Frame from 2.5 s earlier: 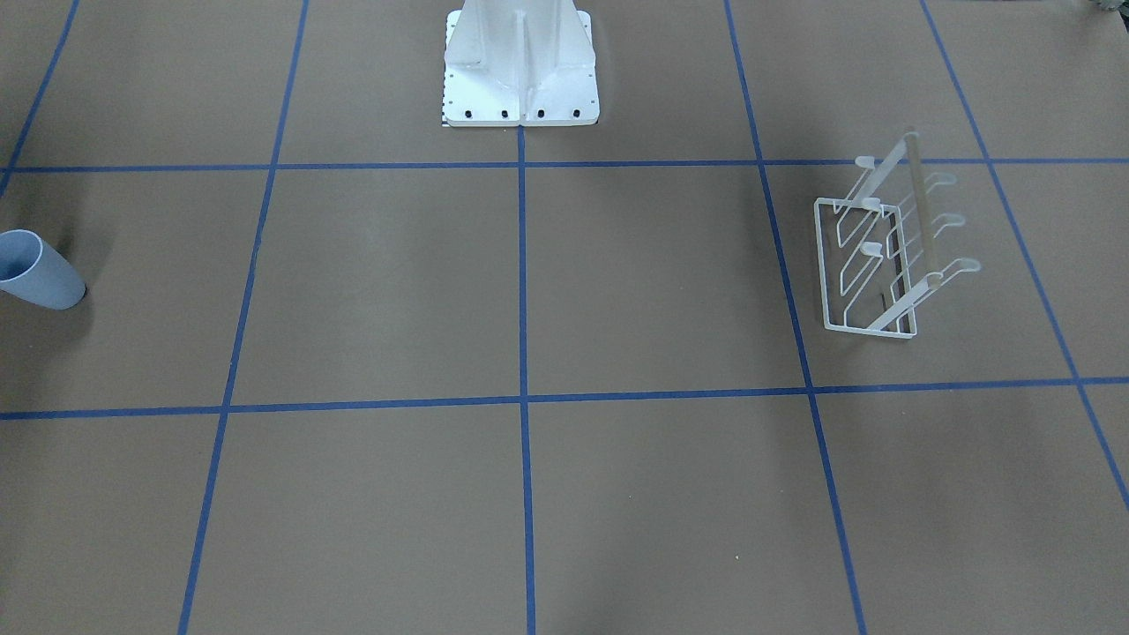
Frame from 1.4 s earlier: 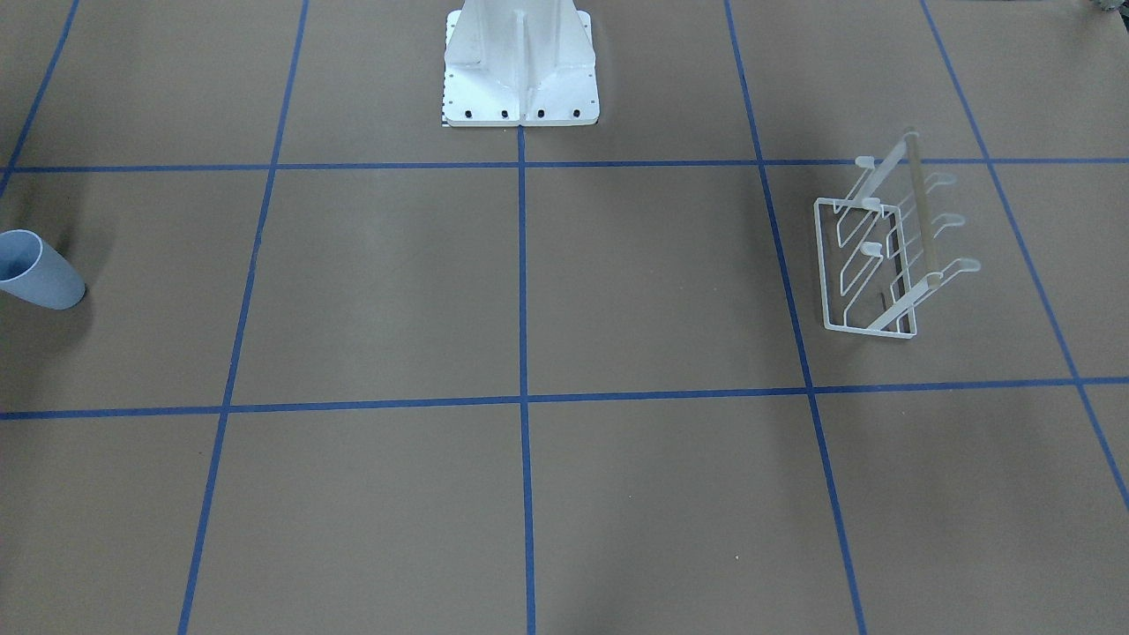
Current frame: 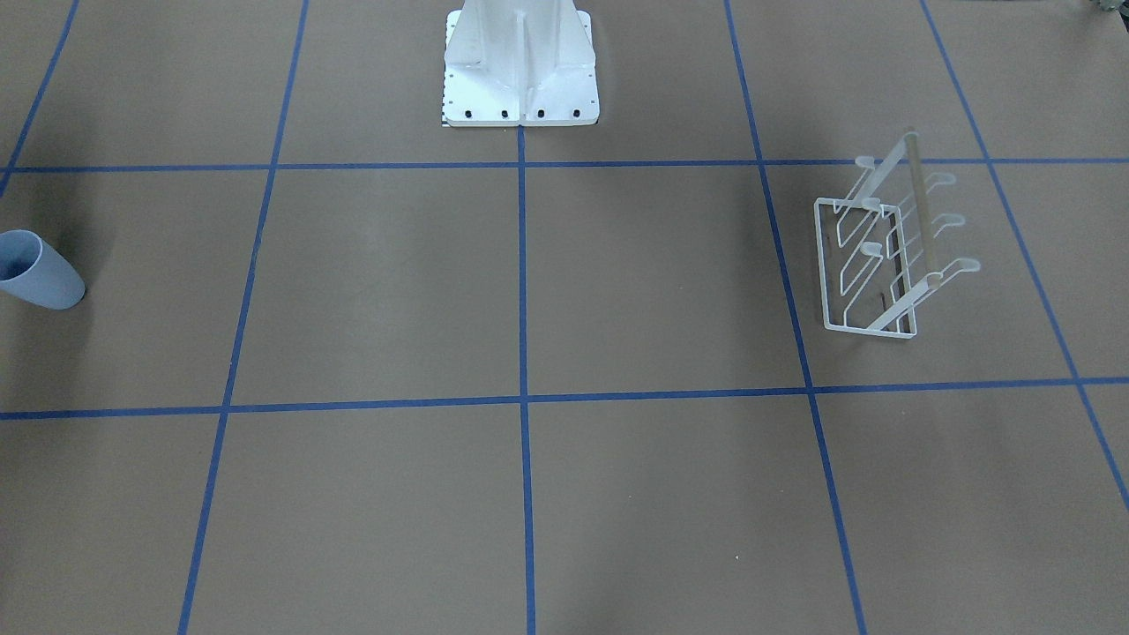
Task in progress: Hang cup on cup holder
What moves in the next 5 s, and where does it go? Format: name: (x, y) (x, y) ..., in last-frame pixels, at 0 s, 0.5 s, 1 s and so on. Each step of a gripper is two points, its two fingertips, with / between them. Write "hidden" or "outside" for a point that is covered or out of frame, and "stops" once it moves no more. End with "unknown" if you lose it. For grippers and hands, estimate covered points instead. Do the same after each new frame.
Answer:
light blue cup: (39, 270) (39, 270) (39, 270) (39, 270) (39, 270) (44, 266) (51, 261) (120, 290) (186, 267) (265, 197) (347, 114)
robot's left gripper: outside outside outside outside outside outside outside outside outside/(1074, 304) (967, 286)/(927, 252) (820, 208)/(811, 159)
robot's right gripper: outside outside outside (18, 260)/outside (22, 261)/outside (6, 274)/outside (19, 271)/(16, 272) (73, 296)/(70, 298) (163, 270)/(161, 272) (257, 185)/(256, 187) (328, 104)/(328, 107)

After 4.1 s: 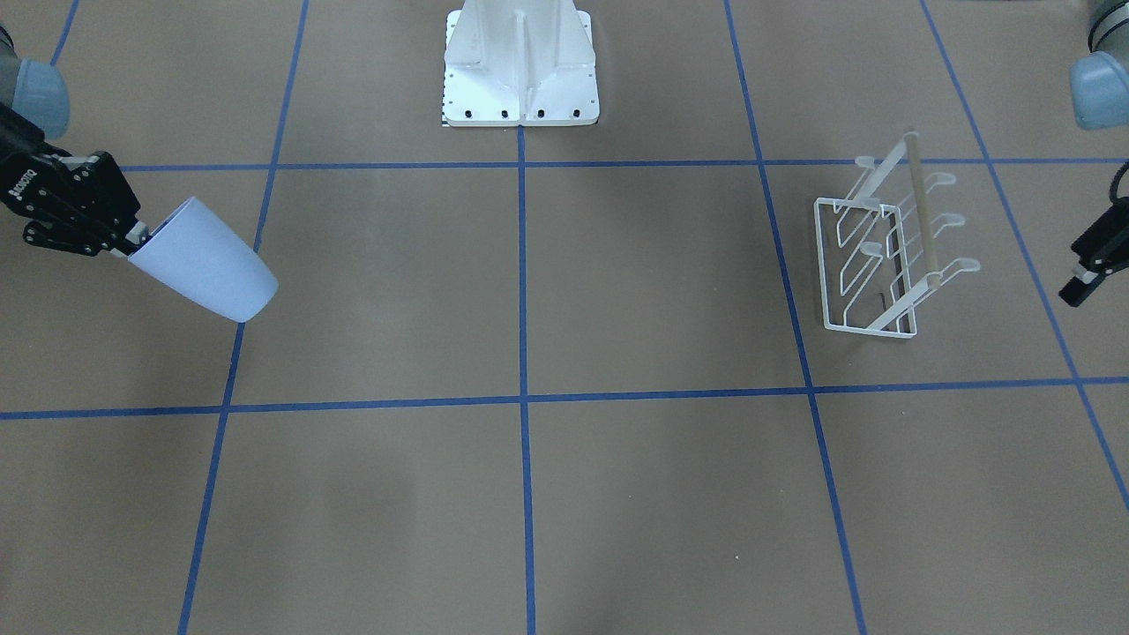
light blue cup: (203, 259) (285, 177) (367, 94) (449, 11) (466, 6) (480, 3) (492, 2) (494, 2) (495, 2) (499, 1) (512, 11)
robot's left gripper: (1102, 323)/(1036, 303) (925, 267)/(895, 227) (785, 189)/(781, 138) (665, 113)/(673, 51) (589, 61)/outside (548, 37)/outside (530, 25)/outside (523, 19)/outside (521, 11)/outside (523, 4)/outside outside
robot's right gripper: (187, 253)/(185, 255) (274, 160)/(273, 163) (351, 87)/(352, 90) (428, 31)/(429, 35) (462, 12)/(463, 16) (468, 13)/(469, 17) (471, 15)/(471, 19) (473, 16)/(473, 19) (474, 15)/(474, 19) outside/(473, 41) outside/(455, 63)

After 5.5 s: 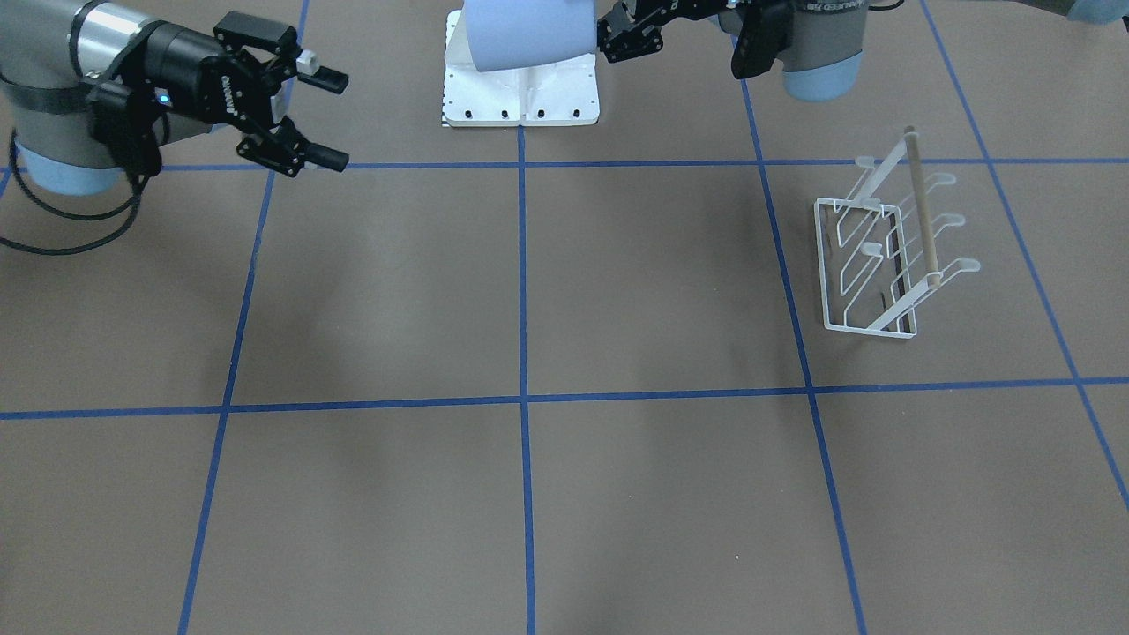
light blue cup: (529, 28) (611, 84) (694, 139) (776, 194) (816, 203) (855, 210) (885, 219) (884, 237) (883, 248) (882, 257) (873, 265)
robot's left gripper: (554, 43)/outside (598, 146)/(572, 98) (683, 174)/(634, 138) (816, 182)/(750, 163) (904, 192)/(835, 183) (916, 193)/(854, 187) (924, 210)/(864, 207) (920, 231)/(862, 228) (920, 239)/(862, 236) (923, 245)/(866, 242) (920, 269)/(860, 264)
robot's right gripper: (363, 77)/(366, 149) (216, 241)/(180, 293) (29, 335)/outside outside outside outside stops

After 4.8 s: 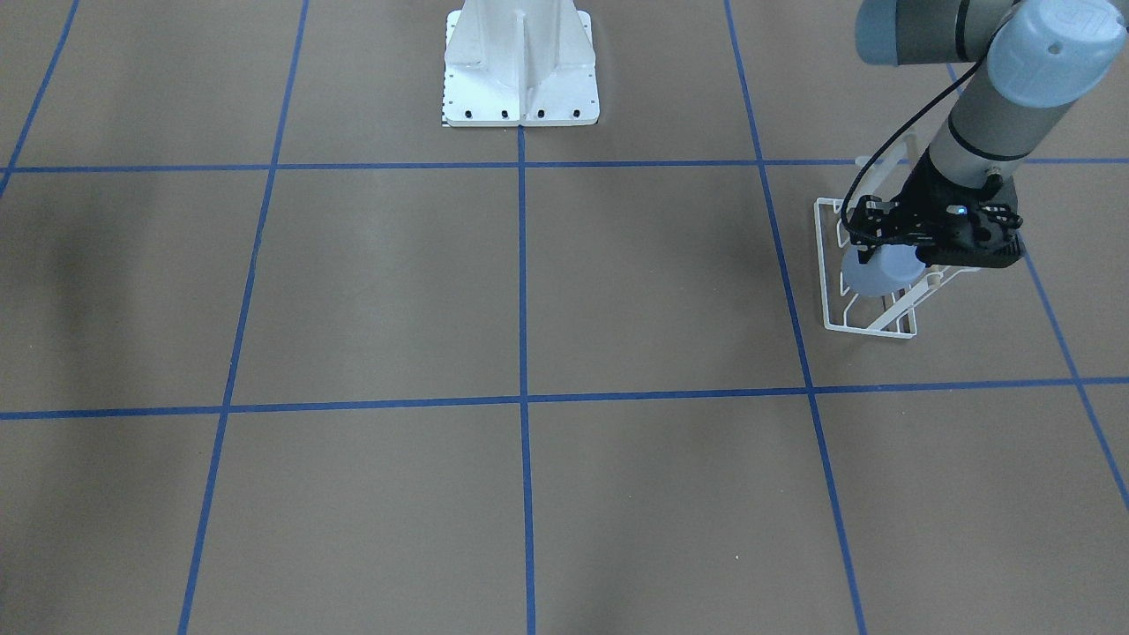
light blue cup: (882, 263) (858, 269) (851, 274) stops
robot's left gripper: (918, 260)/(863, 256) (929, 267)/(857, 260) (965, 255)/(892, 245) (1097, 240)/(1017, 228) outside outside outside outside outside outside outside

